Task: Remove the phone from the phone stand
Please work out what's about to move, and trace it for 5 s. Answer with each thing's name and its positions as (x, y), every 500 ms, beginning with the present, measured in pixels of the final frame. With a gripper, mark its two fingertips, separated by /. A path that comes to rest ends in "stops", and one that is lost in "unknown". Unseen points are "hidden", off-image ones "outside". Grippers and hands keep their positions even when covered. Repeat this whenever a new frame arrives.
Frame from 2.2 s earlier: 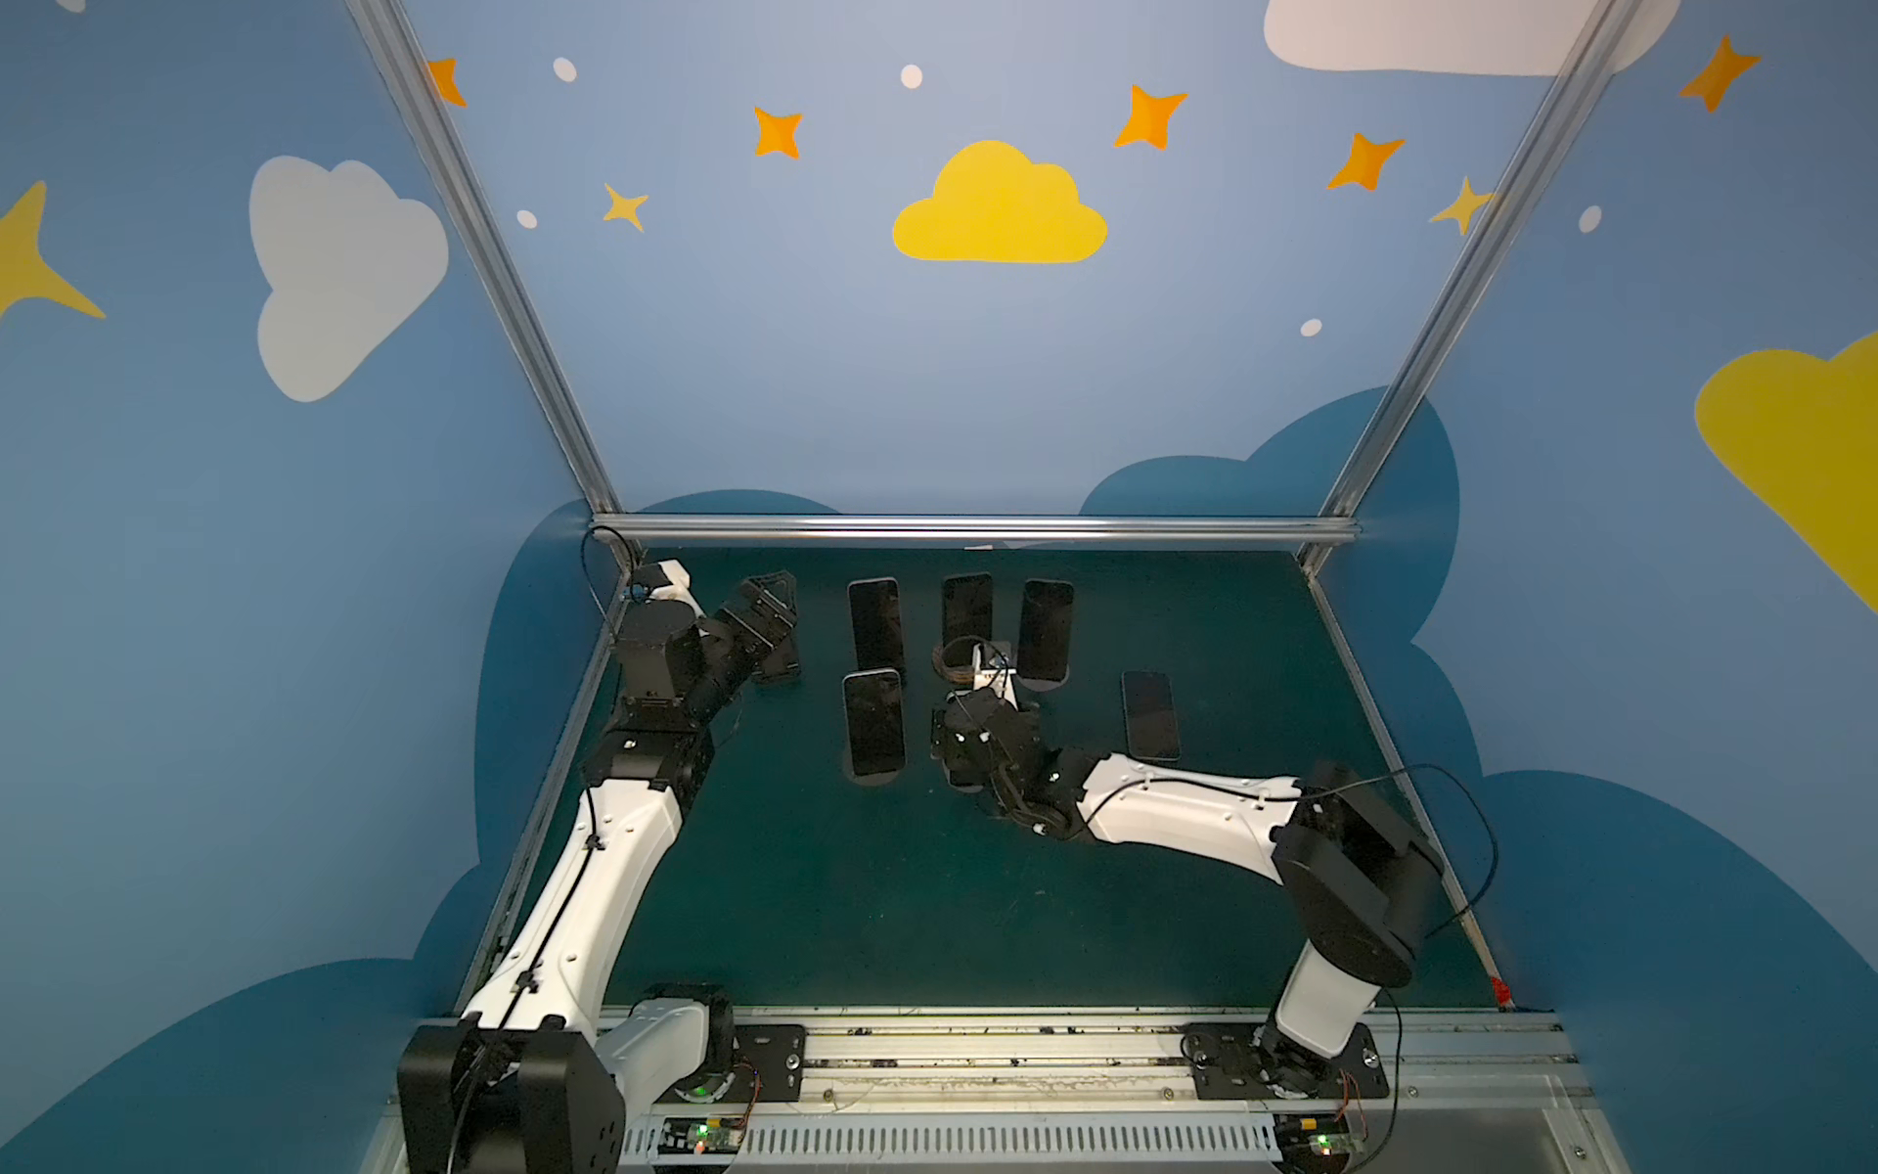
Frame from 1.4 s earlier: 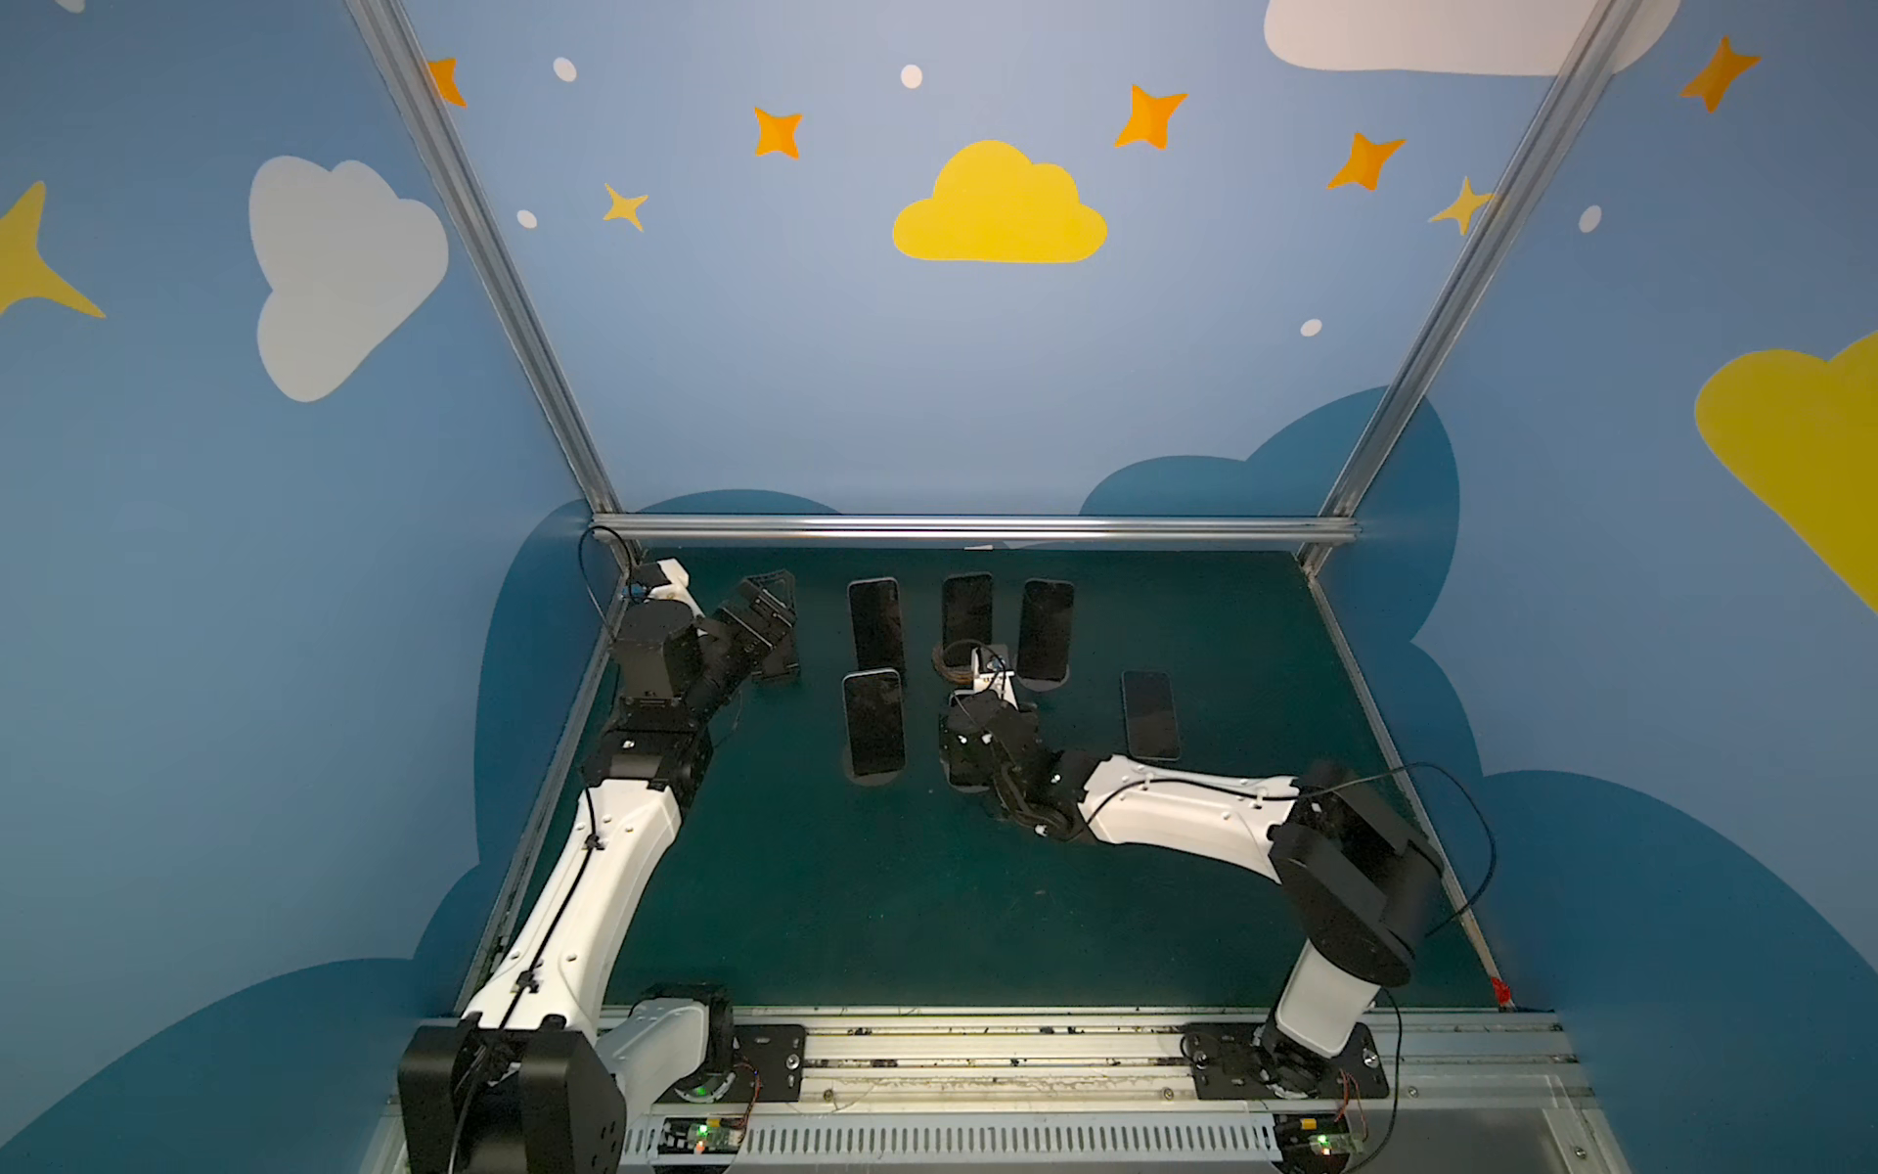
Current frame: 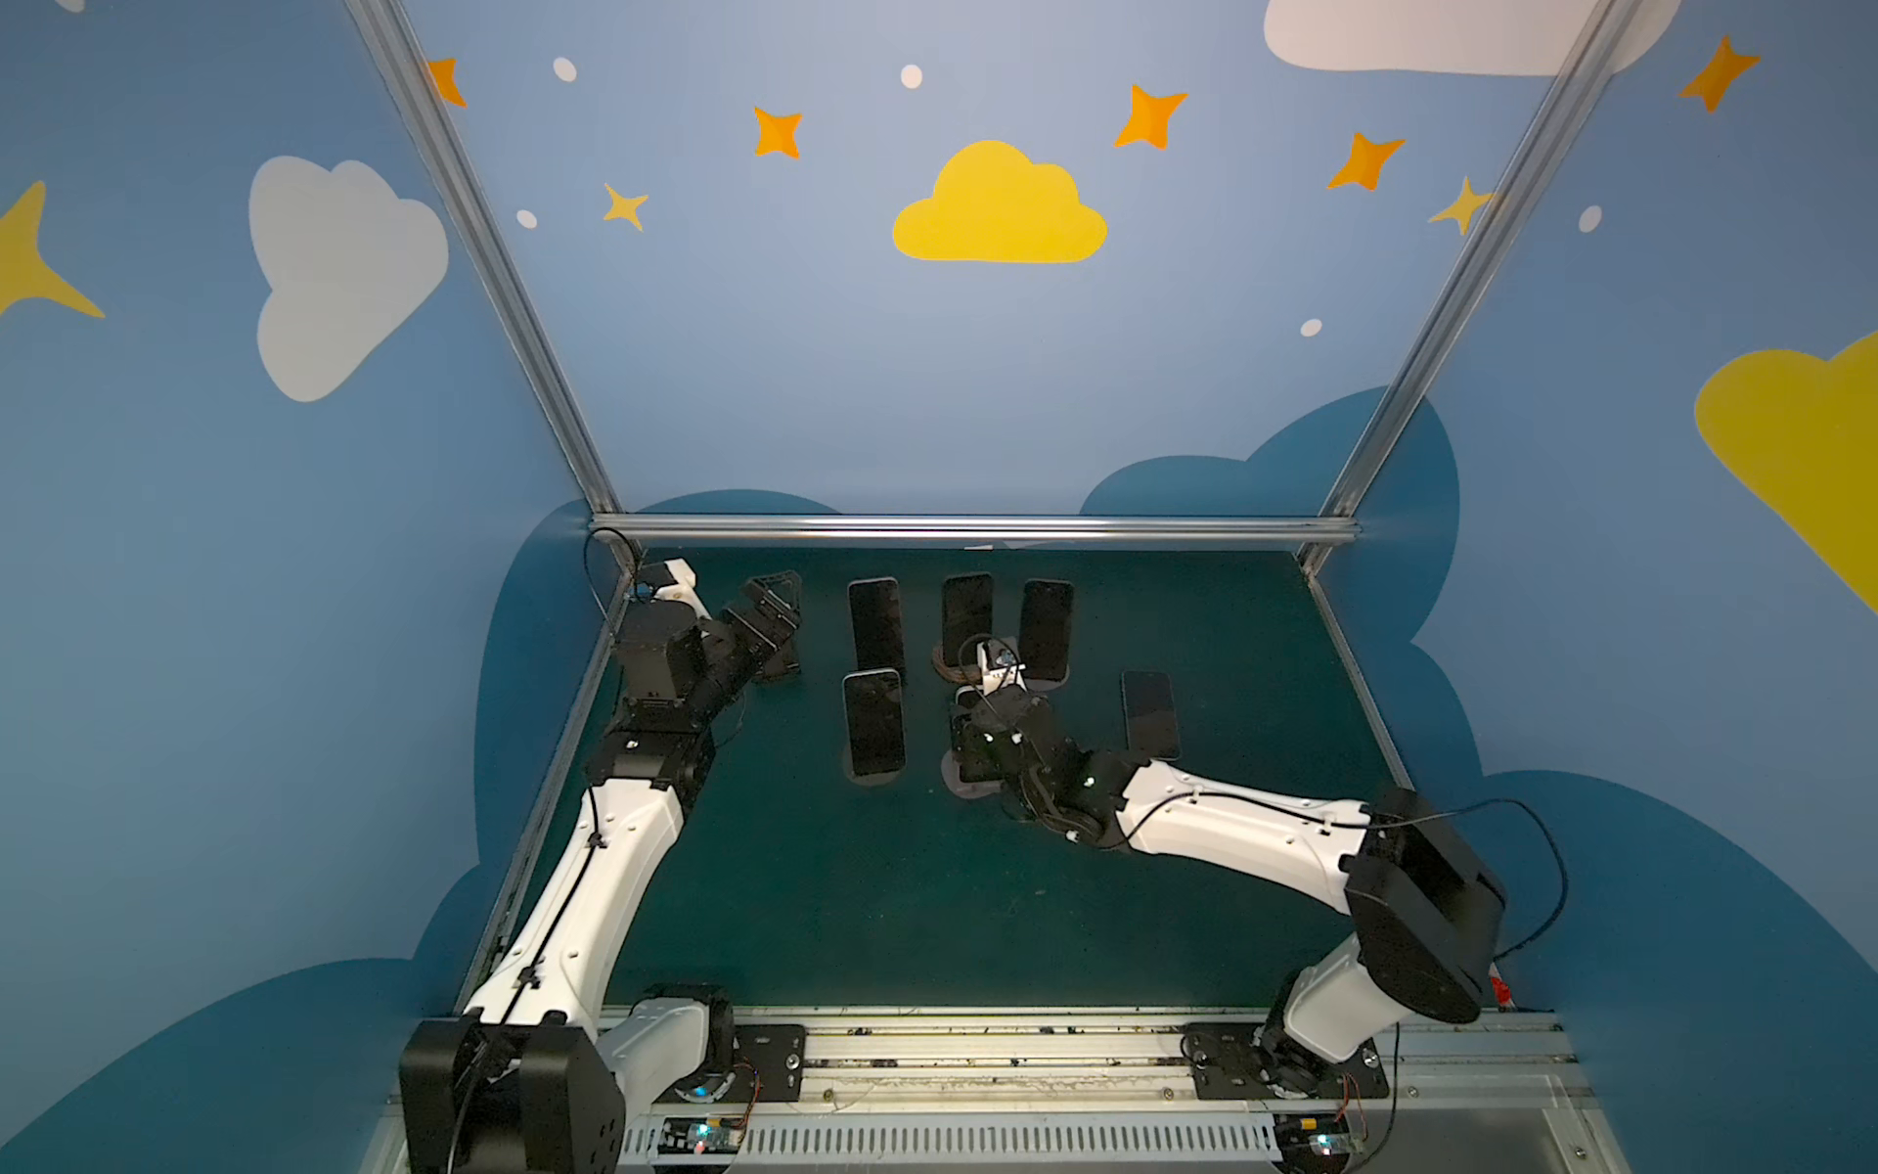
black phone with light rim: (977, 734) (989, 722) (1056, 725) (1123, 728) (1182, 730) (1208, 728) (1228, 706) (1237, 696) (1236, 691) (1234, 700) (1231, 713)
left gripper: (769, 581)/(801, 613) (778, 581)/(810, 616) (779, 583)/(811, 618) (780, 585)/(812, 621) (787, 589)/(819, 624) (820, 598)/(847, 635) (851, 606)/(877, 646) stops
right gripper: (954, 728)/(1006, 728) (962, 716)/(1015, 716) (1031, 717)/(1083, 719) (1099, 718)/(1152, 722) (1159, 718)/(1211, 724) (1185, 711)/(1238, 720) (1203, 689)/(1258, 698) (1208, 674)/(1266, 681) stops

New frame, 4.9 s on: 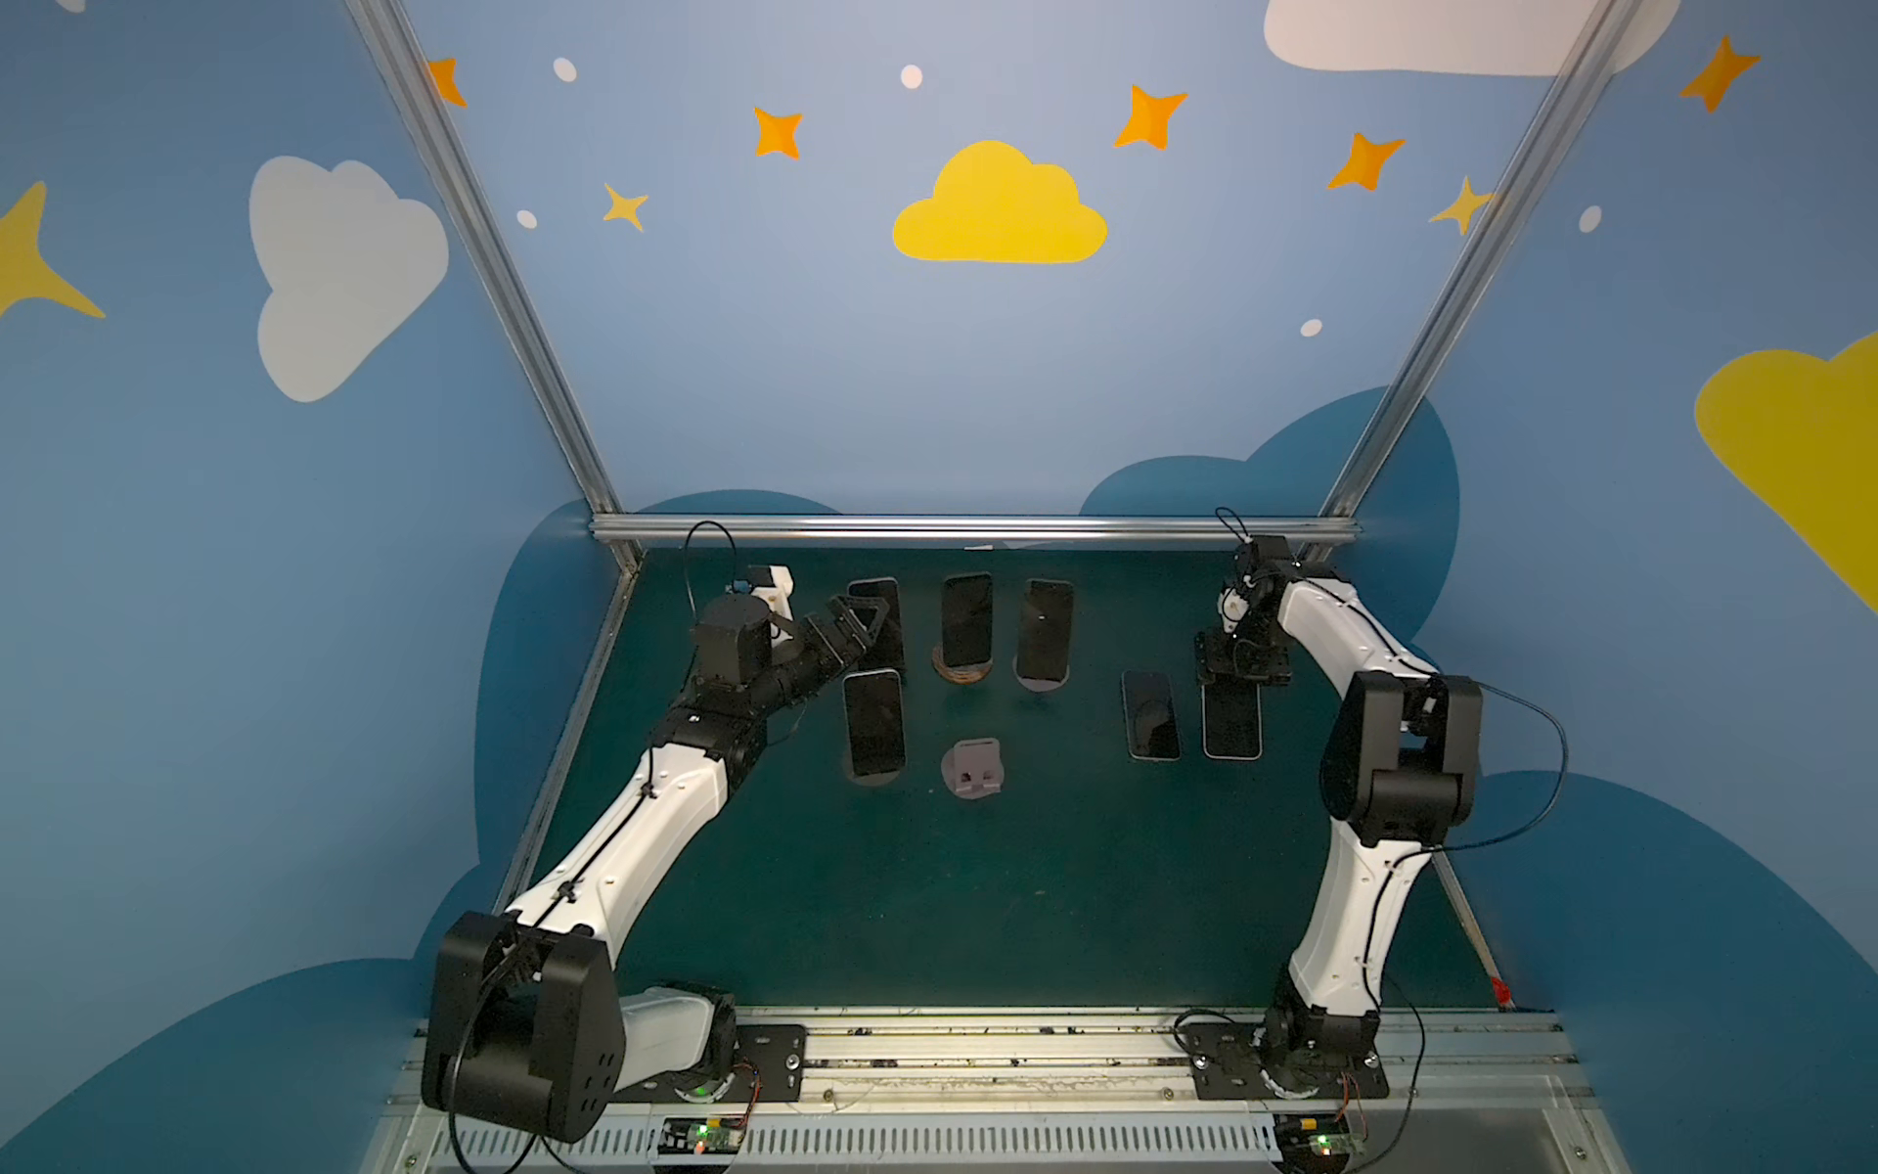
left gripper: (851, 602)/(877, 640) (854, 602)/(880, 640) (854, 602)/(880, 640) (854, 602)/(880, 640) (854, 602)/(880, 640) (852, 602)/(878, 640) (858, 603)/(884, 645) (957, 704)/(968, 754) (961, 755)/(1002, 804) (949, 755)/(997, 791) (953, 754)/(991, 780)
right gripper: (1200, 672)/(1265, 675) (1191, 684)/(1256, 684) (1183, 687)/(1247, 684) (1185, 687)/(1250, 684) (1188, 684)/(1250, 684) (1184, 686)/(1248, 686) (1205, 637)/(1259, 648) (1172, 671)/(1195, 642) (1156, 707)/(1176, 660) stops

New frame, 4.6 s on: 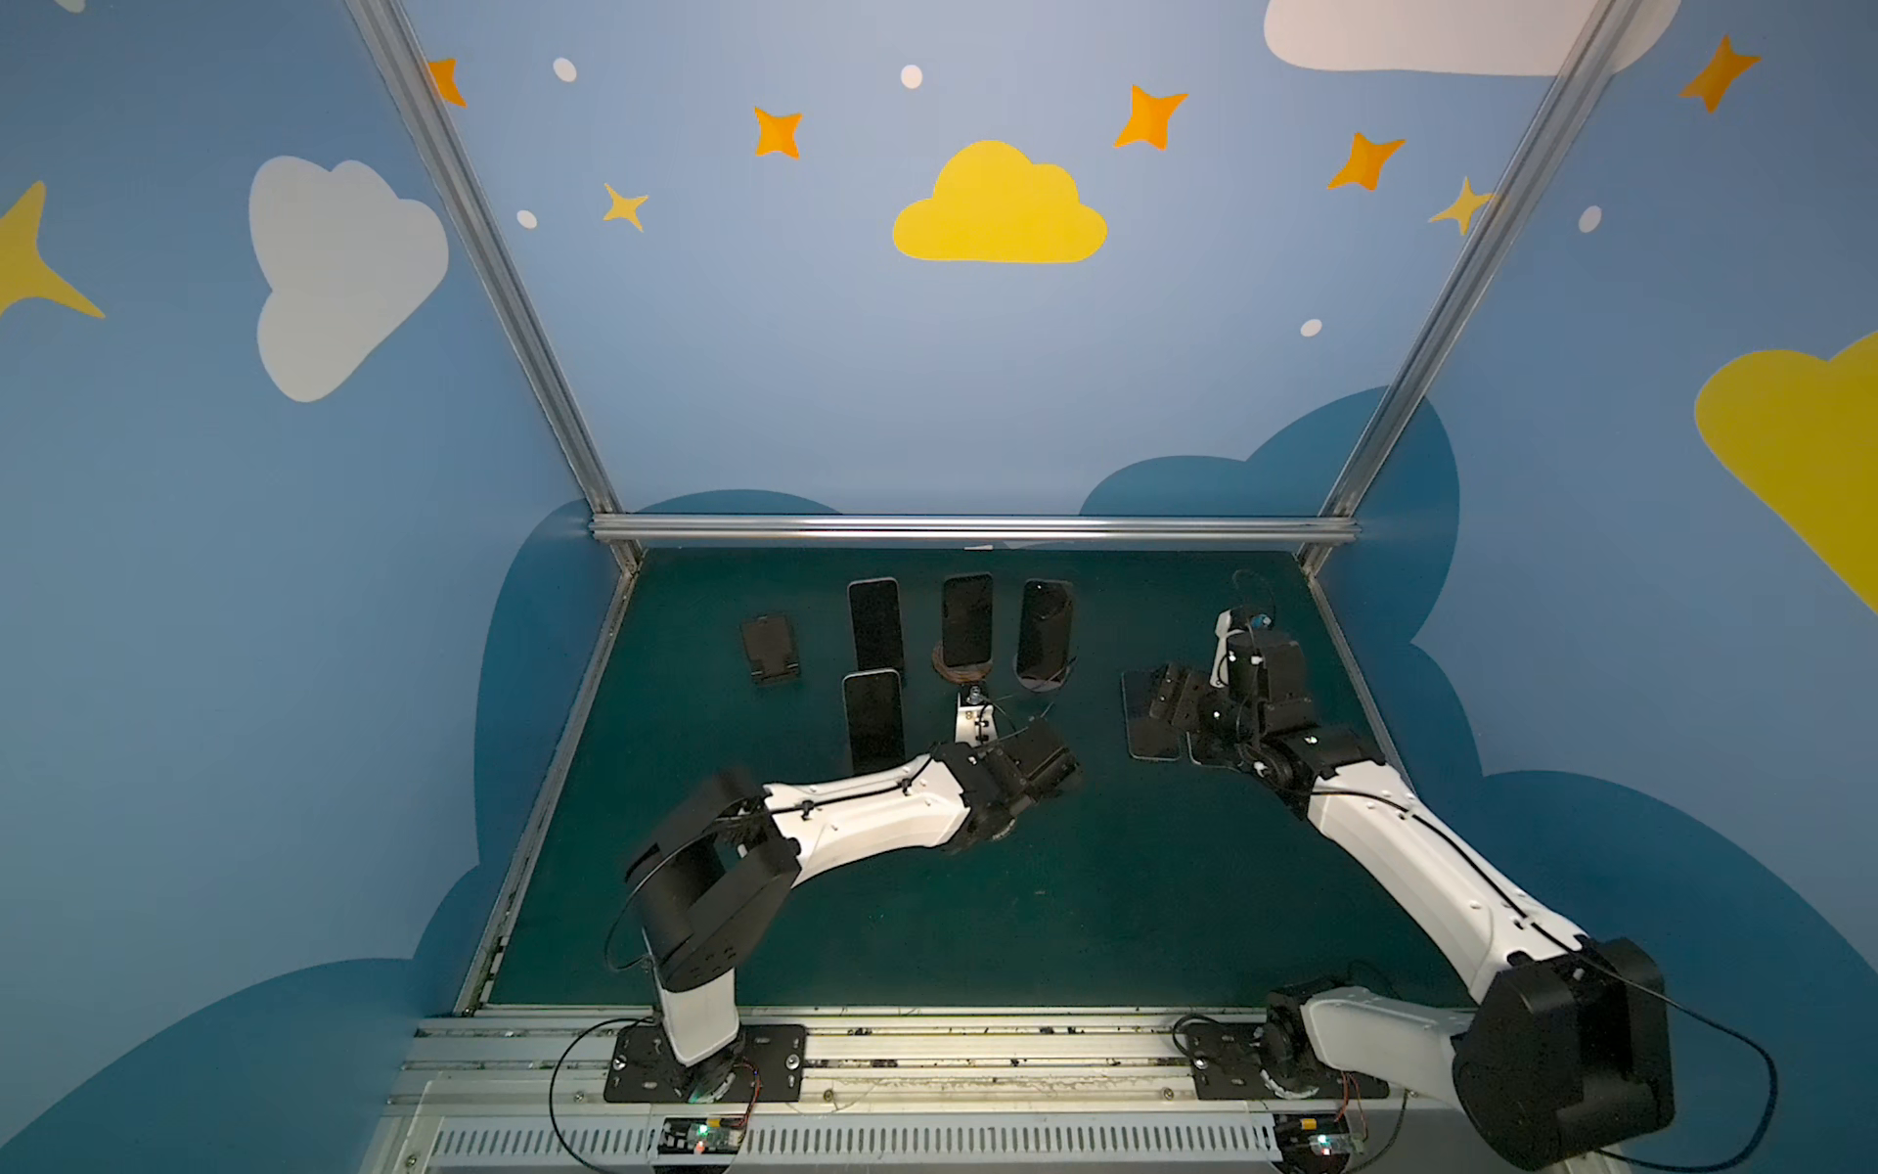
purple-grey phone stand: hidden hidden hidden hidden (974, 707) (884, 678) (771, 642) (685, 616) (706, 629) stops
left gripper: (948, 754)/(995, 787) (954, 754)/(991, 778) (961, 754)/(984, 773) (965, 754)/(988, 772) (954, 721)/(977, 734) (864, 679)/(888, 691) (756, 636)/(779, 648) (673, 603)/(696, 614) (689, 607)/(712, 617) (687, 603)/(720, 621) (685, 585)/(722, 608)

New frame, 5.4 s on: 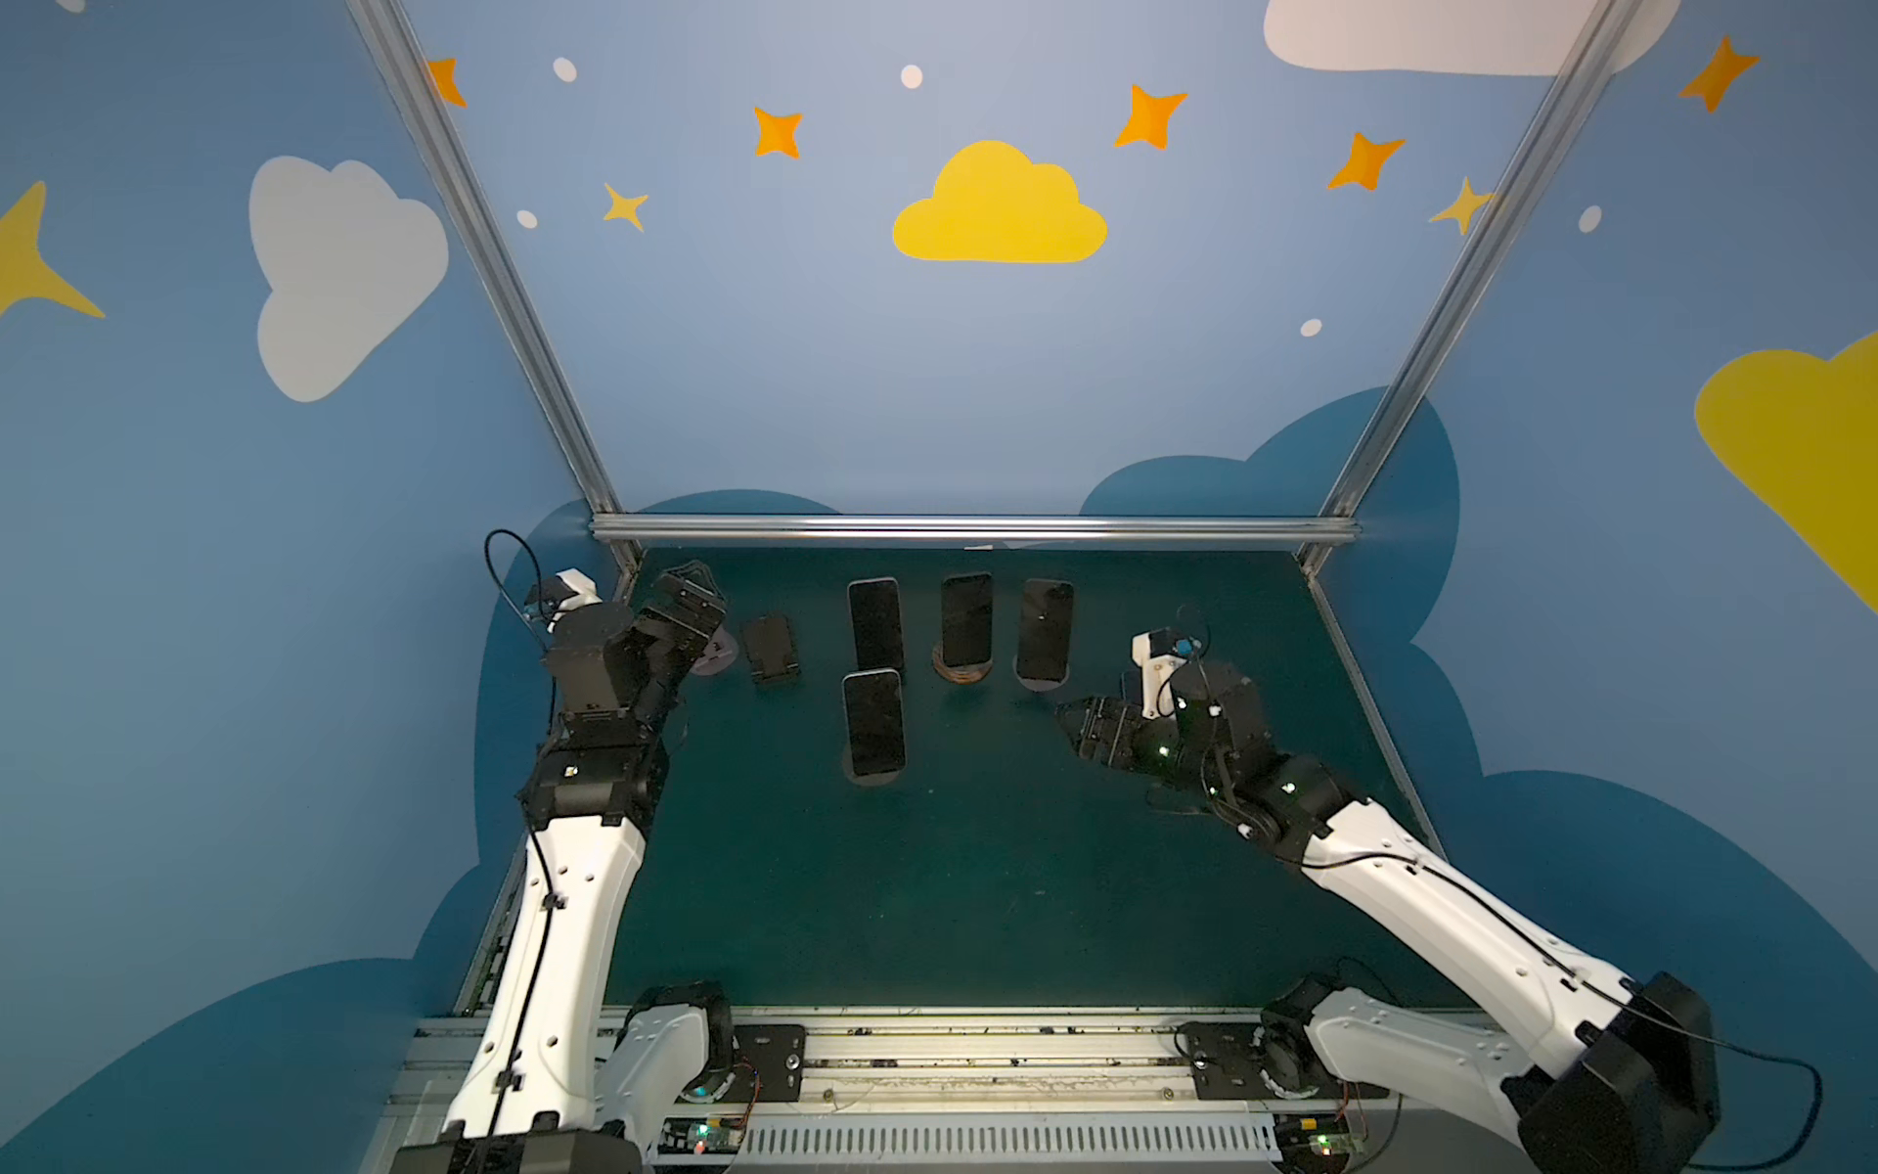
left gripper: (684, 566)/(722, 593) (714, 593)/(750, 623) (733, 612)/(768, 645) stops
right gripper: (1074, 748)/(1089, 699) (970, 748)/(987, 700) (873, 742)/(907, 707) (825, 717)/(890, 709) (834, 702)/(904, 696) (829, 716)/(904, 710) (828, 720)/(904, 714) (831, 723)/(904, 717) stops

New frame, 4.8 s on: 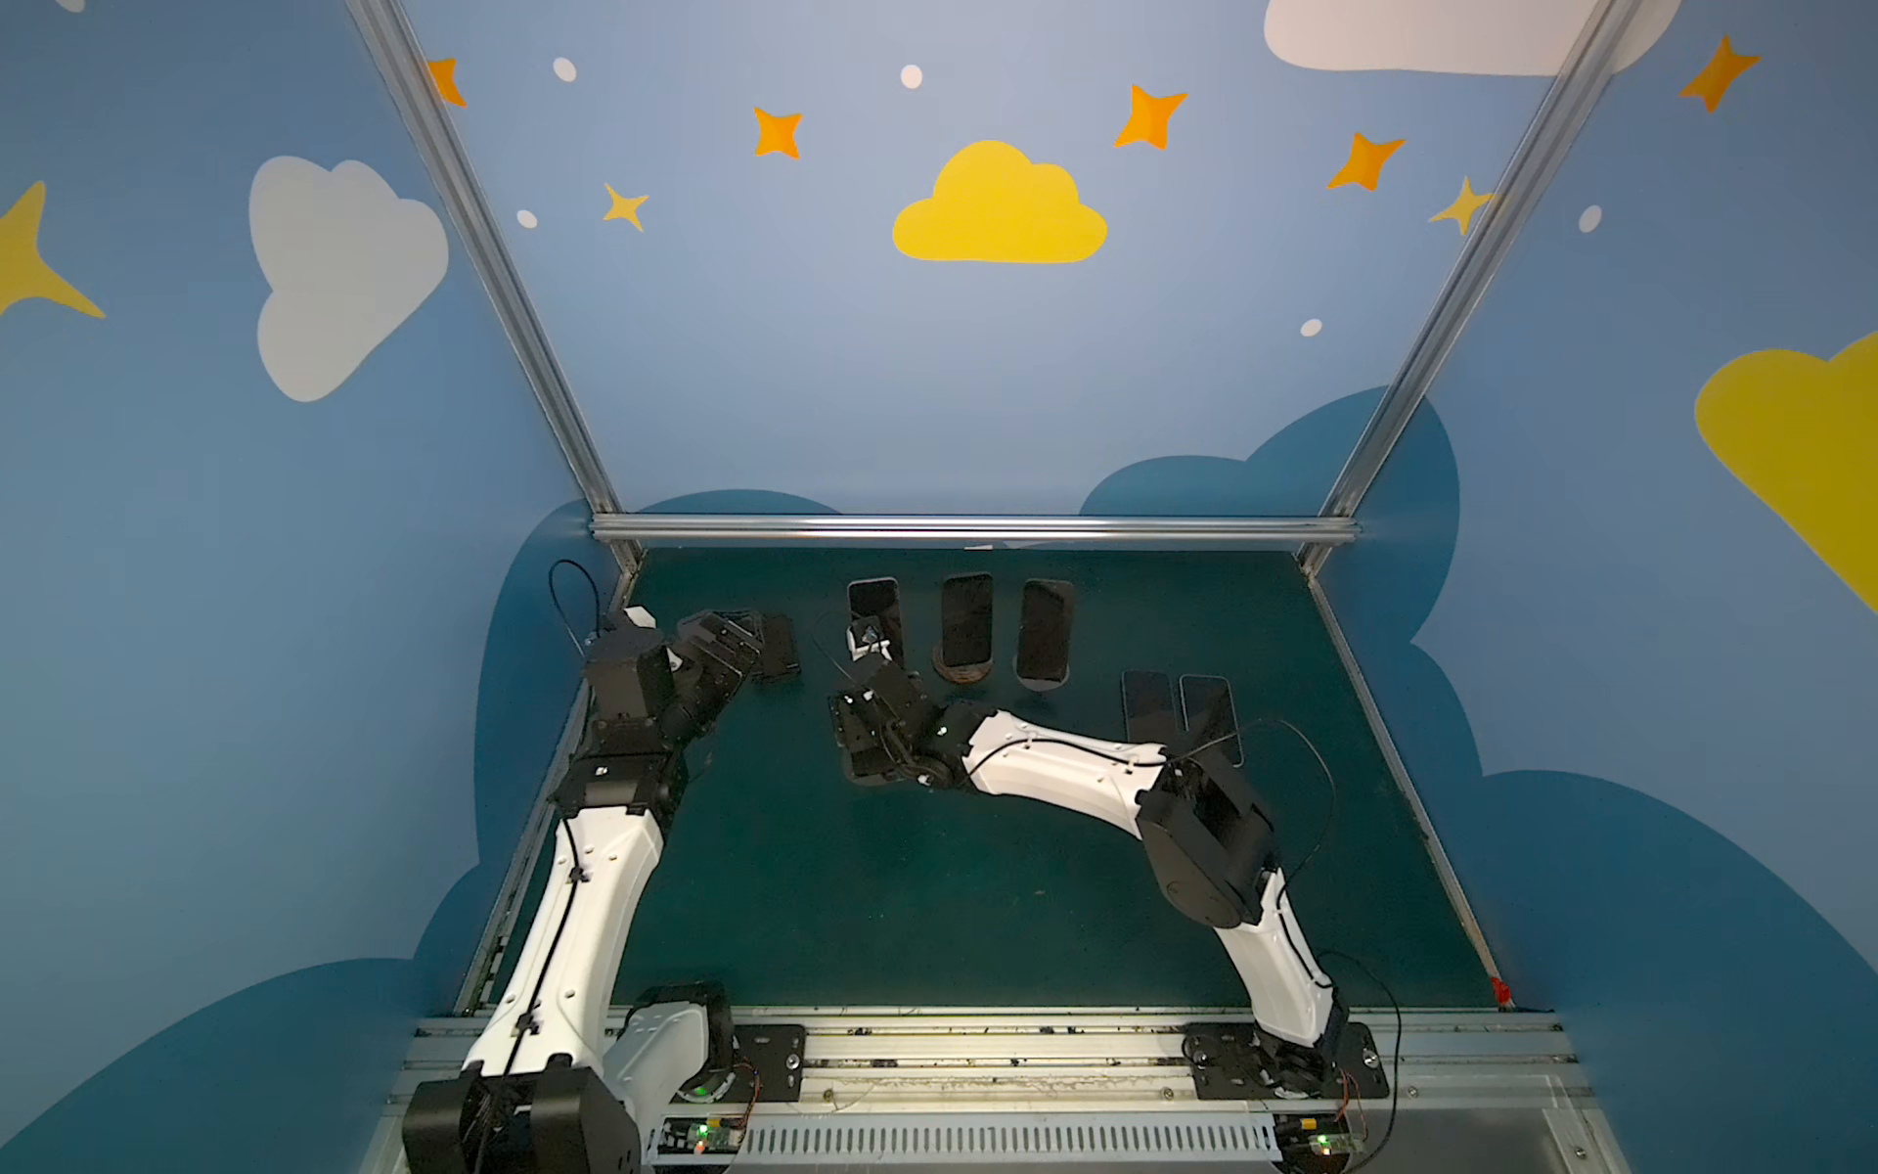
black phone with silver rim: (874, 722) (872, 728) (872, 722) (906, 713) (1015, 720) (1133, 755) (1149, 786) (1164, 818) (1162, 830) (1164, 853) (1174, 862)
left gripper: (725, 613)/(760, 646) (728, 613)/(763, 646) (731, 613)/(766, 646) (749, 614)/(781, 646) (766, 616)/(799, 649) (782, 617)/(814, 652) (791, 619)/(822, 656) stops
right gripper: (839, 728)/(901, 722) (839, 734)/(898, 725) (839, 725)/(898, 716) (877, 719)/(935, 707) (985, 723)/(1044, 713) (1103, 744)/(1163, 742) (1119, 768)/(1181, 769) (1135, 792)/(1199, 796) (1133, 792)/(1197, 801) (1134, 815)/(1200, 823) (1141, 821)/(1210, 826)

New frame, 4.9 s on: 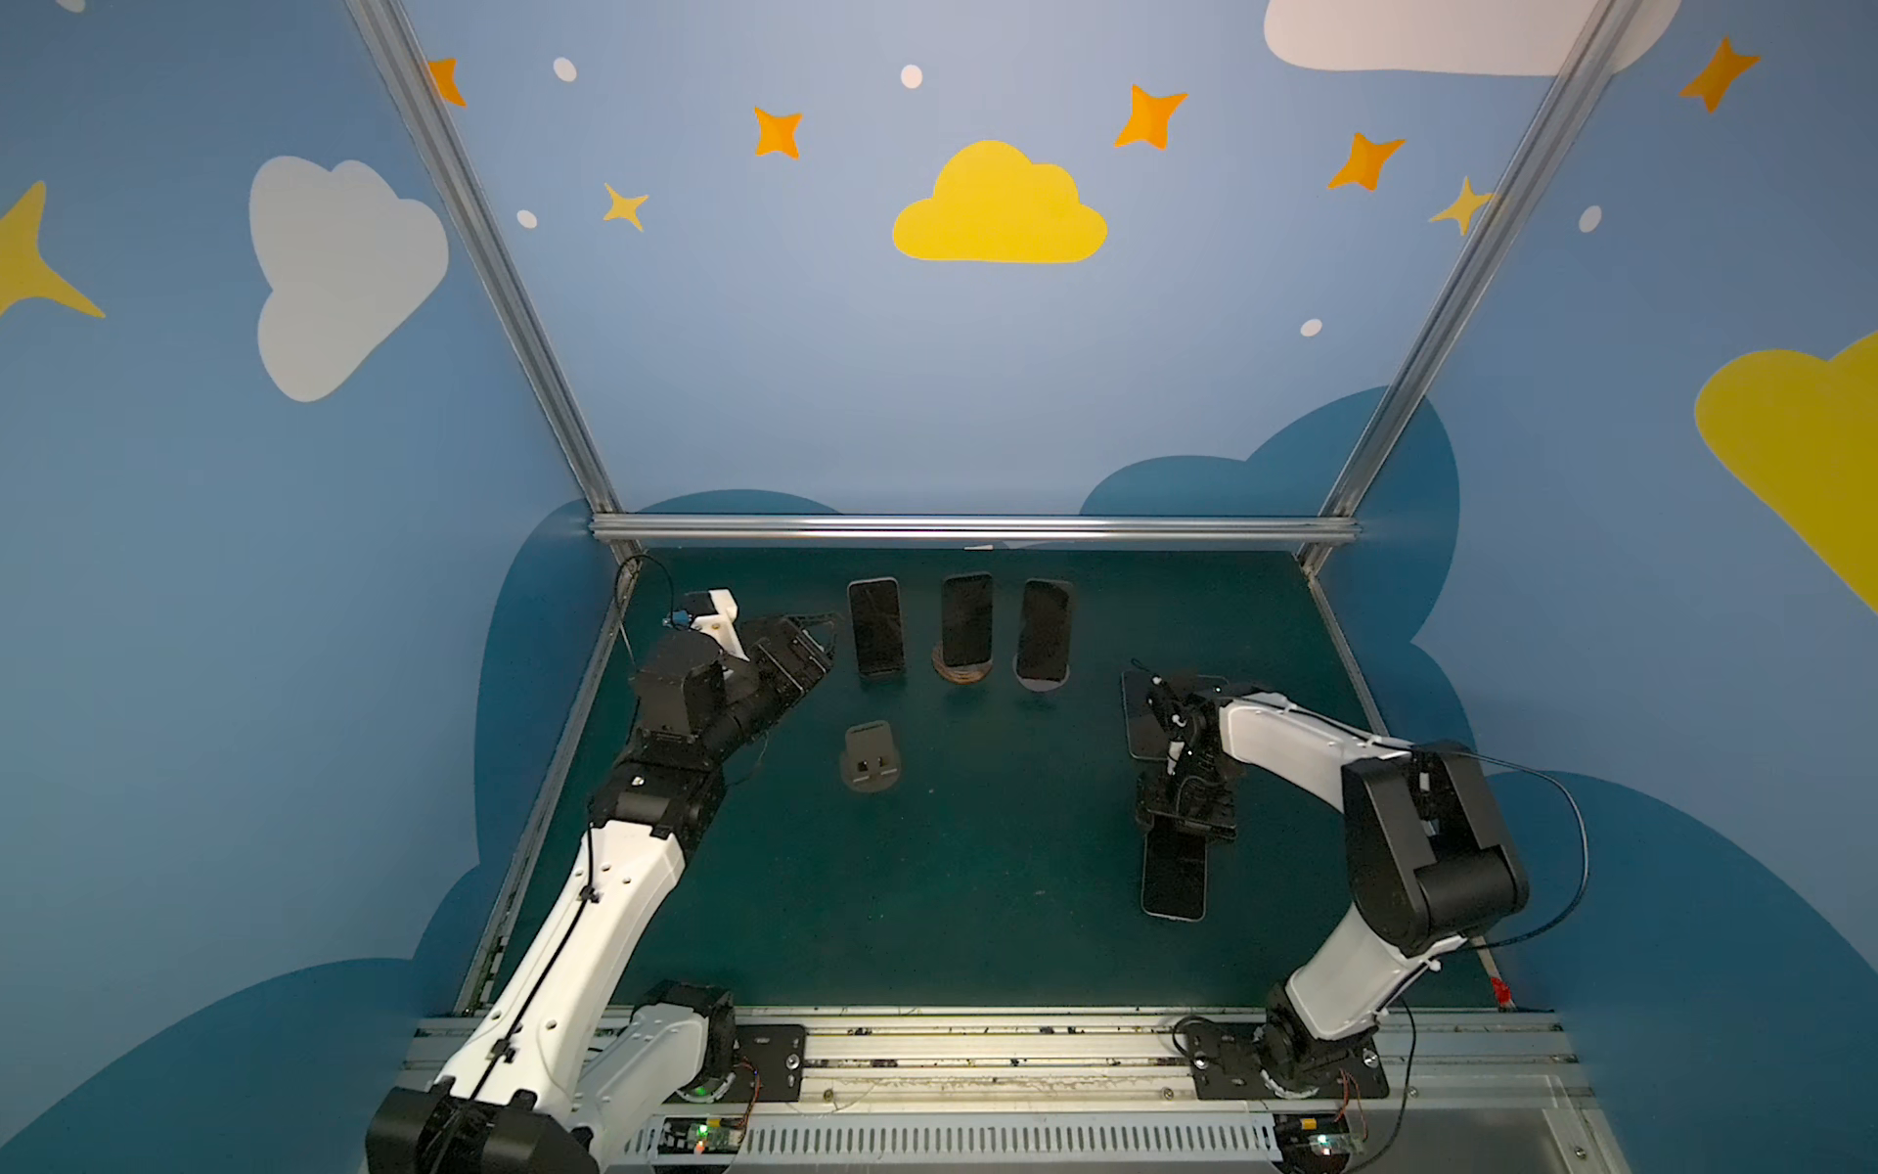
right gripper: (1141, 822)/(1209, 828) (1141, 817)/(1212, 817) (1141, 813)/(1209, 811) (1127, 813)/(1194, 816) (1127, 814)/(1194, 817) (1127, 815)/(1194, 818) (1124, 816)/(1192, 819) (1121, 814)/(1189, 816) (1119, 794)/(1186, 797) (1117, 784)/(1191, 787) (1115, 760)/(1203, 766)

